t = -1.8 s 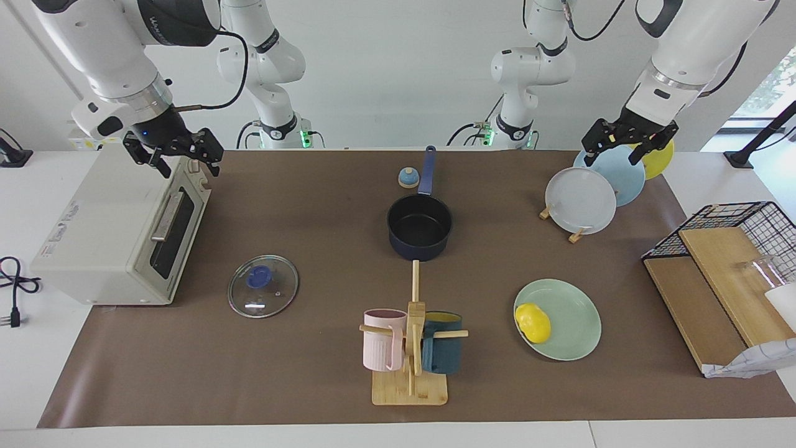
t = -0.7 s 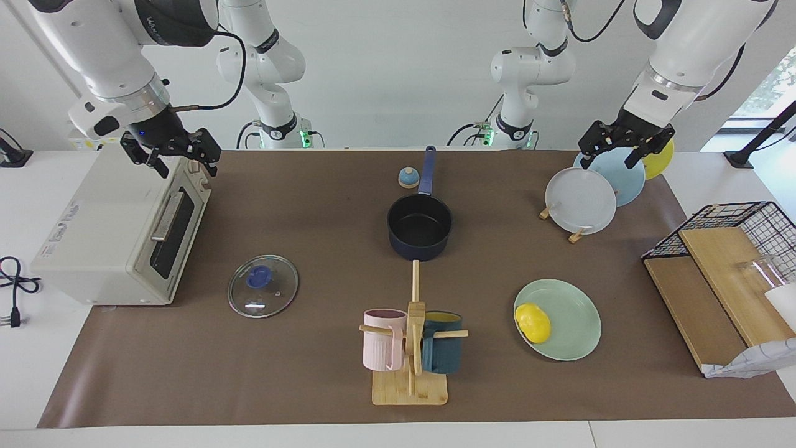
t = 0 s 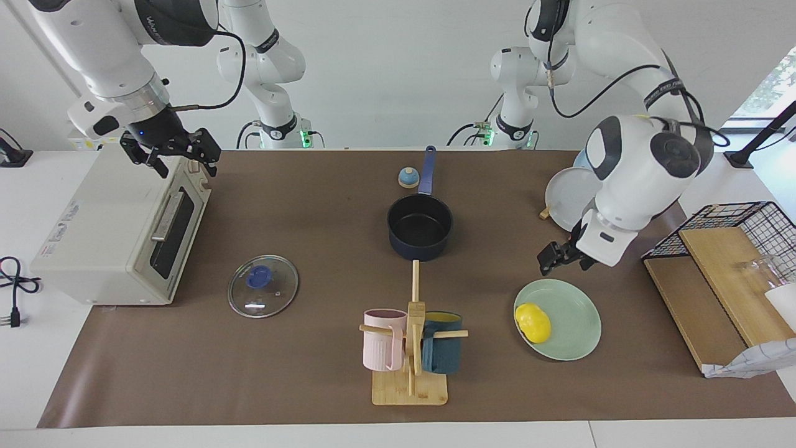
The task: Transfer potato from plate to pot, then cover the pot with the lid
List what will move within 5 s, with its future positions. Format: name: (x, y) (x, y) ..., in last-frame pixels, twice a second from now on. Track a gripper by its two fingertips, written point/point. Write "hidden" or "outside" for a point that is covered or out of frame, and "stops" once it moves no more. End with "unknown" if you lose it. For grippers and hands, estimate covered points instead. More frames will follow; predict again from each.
yellow potato: (532, 322) (534, 325) (535, 326) (535, 326) (536, 324) (543, 317) (521, 256) (455, 204) (442, 218) (432, 226) (427, 227)
robot's left gripper: (540, 295)/(575, 288) (527, 324)/(559, 313) (522, 326)/(553, 314) (521, 329)/(551, 317) (528, 329)/(548, 321) (533, 326)/(553, 317) (532, 243)/(555, 235) (438, 207)/(461, 202) (422, 225)/(444, 220) (419, 228)/(440, 224) (414, 231)/(434, 227)
robot's right gripper: (167, 175)/(212, 173) (166, 175)/(211, 174) (167, 185)/(212, 183) (200, 220)/(243, 215) (220, 262)/(260, 255) (234, 276)/(272, 269) (240, 284)/(277, 277) stops

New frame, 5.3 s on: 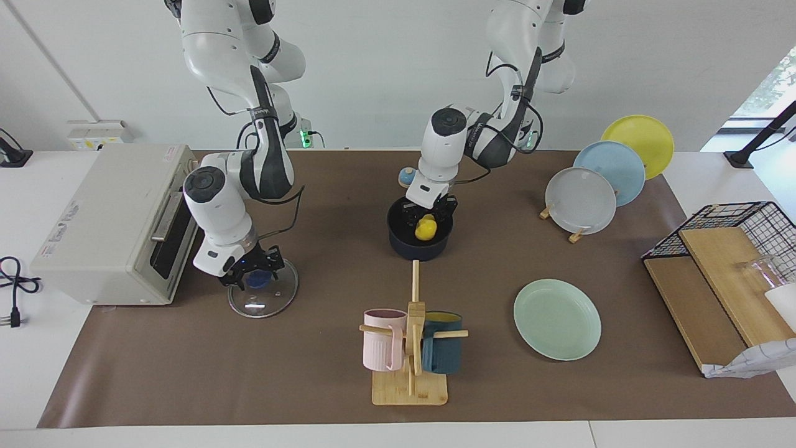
glass lid with blue knob: (262, 286) (262, 286) (268, 281) (281, 267) (339, 237) (388, 213) (405, 207) (410, 211) (413, 215) stops
robot's left gripper: (413, 231)/(433, 227) (410, 232)/(435, 228) (411, 230)/(443, 226) (439, 207)/(475, 204) (531, 187)/(570, 184) (572, 174)/(613, 174) (575, 163)/(617, 162) (579, 173)/(621, 172) stops
robot's right gripper: (245, 287)/(274, 278) (248, 287)/(272, 279) (248, 287)/(272, 279) (251, 274)/(277, 266) (329, 232)/(355, 228) (388, 200)/(413, 200) (399, 200)/(423, 200) (401, 205)/(425, 204) stops

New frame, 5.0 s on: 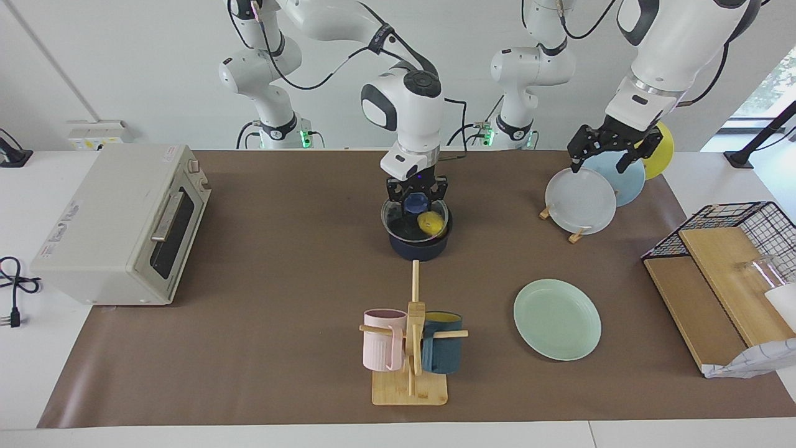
robot's right gripper: (403, 211)/(427, 210) (404, 212)/(428, 212) (410, 212)/(434, 211) (409, 213)/(433, 212) (410, 215)/(433, 214) (410, 216)/(434, 215) (405, 215)/(439, 213) (375, 214)/(414, 213) (262, 183)/(307, 181) (211, 169)/(257, 170) (199, 170)/(245, 172)

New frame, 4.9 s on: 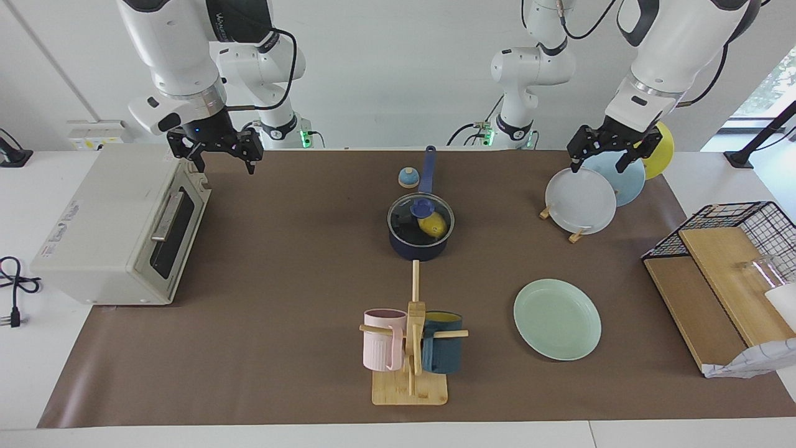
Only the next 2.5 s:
robot's right gripper: (201, 169)/(247, 171) (189, 170)/(235, 172) (184, 170)/(231, 173) (177, 170)/(223, 173) (164, 169)/(211, 170) (170, 169)/(216, 169)

